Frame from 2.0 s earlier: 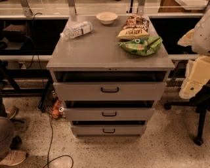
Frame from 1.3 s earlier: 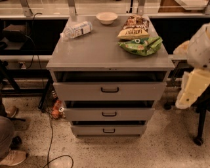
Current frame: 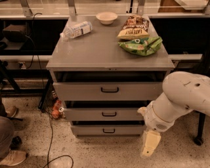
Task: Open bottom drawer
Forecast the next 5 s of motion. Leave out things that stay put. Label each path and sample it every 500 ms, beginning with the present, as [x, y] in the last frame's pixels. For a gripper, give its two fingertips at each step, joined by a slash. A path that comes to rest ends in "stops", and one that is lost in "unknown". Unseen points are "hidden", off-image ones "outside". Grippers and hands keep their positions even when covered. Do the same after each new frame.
robot gripper: [138, 111]/[144, 156] [137, 117]/[140, 159] [134, 124]/[136, 162] [130, 132]/[132, 165] [130, 134]/[133, 166] [132, 134]/[135, 165] [134, 134]/[138, 164] [132, 135]/[138, 164] [130, 136]/[137, 164] [127, 135]/[136, 163] [126, 133]/[134, 161]

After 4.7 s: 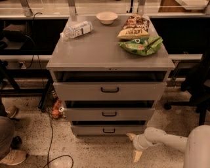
robot gripper: [126, 134]/[135, 162] [125, 133]/[134, 161] [126, 131]/[133, 158] [127, 127]/[134, 154] [128, 124]/[134, 150] [129, 122]/[132, 147] [129, 122]/[130, 142] [128, 123]/[128, 136] [129, 126]/[129, 136] [130, 129]/[130, 139] [130, 130]/[131, 140]

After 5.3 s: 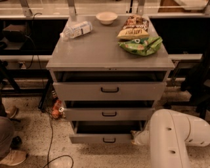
robot gripper: [131, 132]/[132, 142] [131, 132]/[132, 142] [132, 133]/[133, 143] [132, 133]/[133, 143] [132, 133]/[133, 144] [132, 132]/[133, 150] [133, 128]/[134, 155] stops

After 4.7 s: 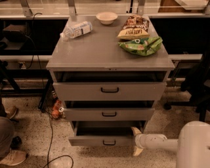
grey drawer with black handle: [109, 134] [109, 134] [109, 134] [109, 134] [109, 135] [109, 135] [109, 136] [109, 137] stops
robot gripper: [132, 127]/[134, 156] [132, 128]/[135, 156] [133, 130]/[134, 154] [133, 133]/[134, 150] [134, 135]/[134, 145] [134, 137]/[134, 147] [135, 139]/[134, 149] [135, 140]/[134, 150] [135, 141]/[134, 151] stops

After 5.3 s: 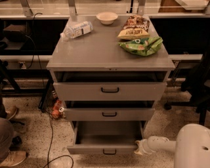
robot gripper: [136, 142]/[135, 152] [136, 142]/[135, 152] [136, 142]/[135, 156] [136, 142]/[135, 161] [135, 142]/[135, 164] [134, 142]/[135, 167] [136, 143]/[137, 167] [137, 144]/[136, 167] [137, 146]/[135, 165] [137, 146]/[134, 161] [137, 146]/[135, 160]

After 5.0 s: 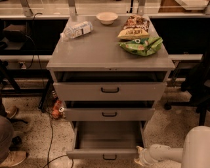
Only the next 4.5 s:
robot gripper: [137, 146]/[135, 160] [137, 147]/[135, 160] [137, 147]/[135, 160] [137, 147]/[135, 160] [137, 147]/[135, 164] [137, 147]/[136, 167] stops

